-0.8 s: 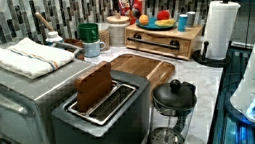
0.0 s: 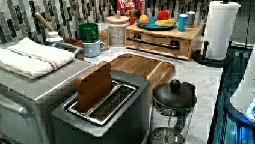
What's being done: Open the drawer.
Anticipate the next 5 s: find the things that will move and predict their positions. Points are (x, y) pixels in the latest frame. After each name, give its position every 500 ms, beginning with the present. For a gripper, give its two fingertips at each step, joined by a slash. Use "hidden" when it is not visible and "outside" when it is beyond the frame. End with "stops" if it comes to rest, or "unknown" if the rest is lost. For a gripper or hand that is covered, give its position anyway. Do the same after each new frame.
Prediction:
black robot gripper: (114, 11)/(128, 4) (121, 20)/(135, 13) (132, 30)/(143, 22) (142, 31)/(150, 24) (148, 27)/(156, 20) (145, 26)/(154, 18) (140, 27)/(148, 20) (137, 31)/(145, 25) (139, 40)/(147, 32) (141, 48)/(149, 39) (141, 51)/(150, 42)

